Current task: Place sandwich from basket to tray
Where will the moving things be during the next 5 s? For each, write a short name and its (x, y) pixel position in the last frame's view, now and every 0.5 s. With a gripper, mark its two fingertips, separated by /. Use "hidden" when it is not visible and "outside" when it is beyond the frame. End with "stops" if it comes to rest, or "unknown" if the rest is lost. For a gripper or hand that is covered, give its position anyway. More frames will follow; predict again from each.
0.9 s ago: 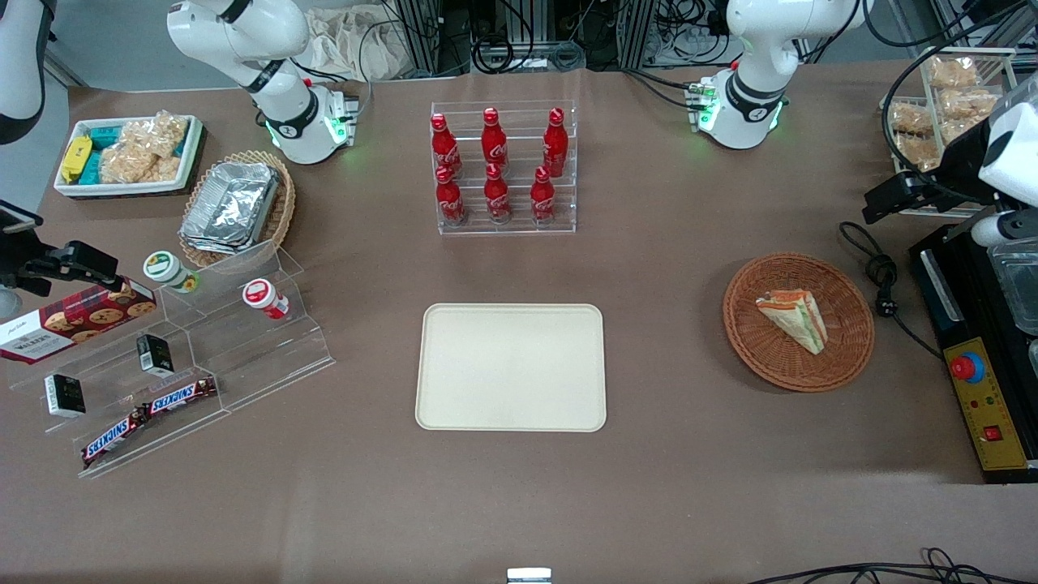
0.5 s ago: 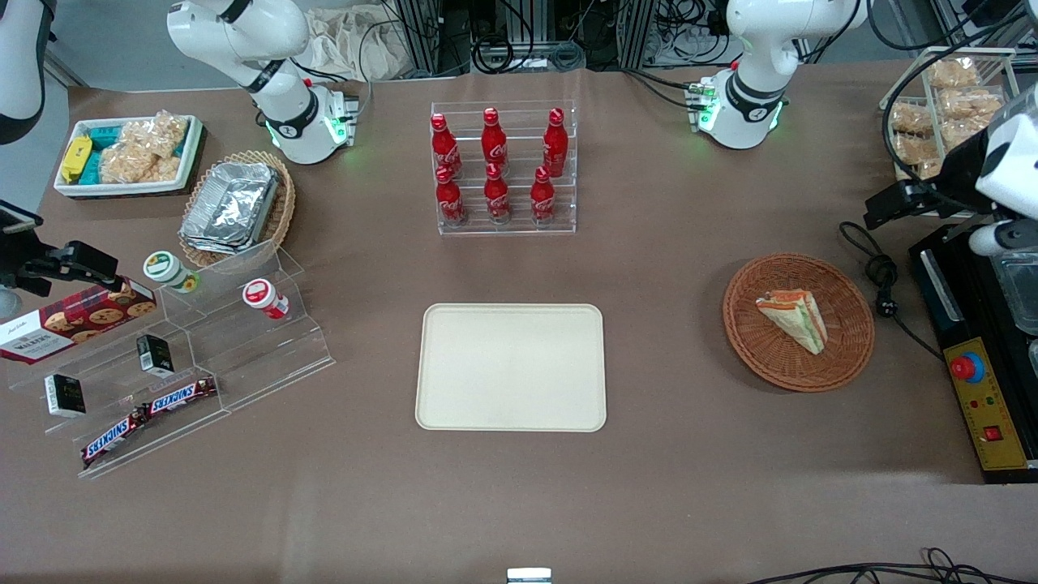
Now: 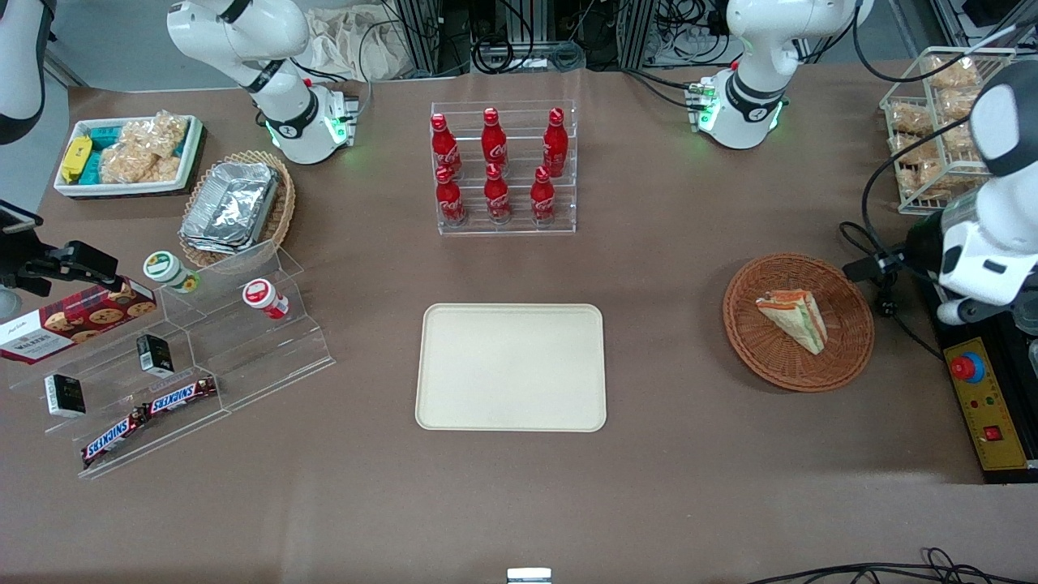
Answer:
wrapped triangular sandwich: (795, 318) (795, 318) (795, 318) (795, 318) (746, 316) (698, 314) (616, 329) (584, 352) stops
gripper: (851, 280)/(901, 260) (806, 322)/(841, 294) (784, 324)/(813, 295) (779, 325)/(806, 297) (795, 314)/(808, 303) (749, 283)/(760, 278) (604, 305)/(614, 305) (572, 331)/(590, 334) (577, 346)/(624, 346) (678, 295)/(735, 287) (823, 222)/(891, 219)

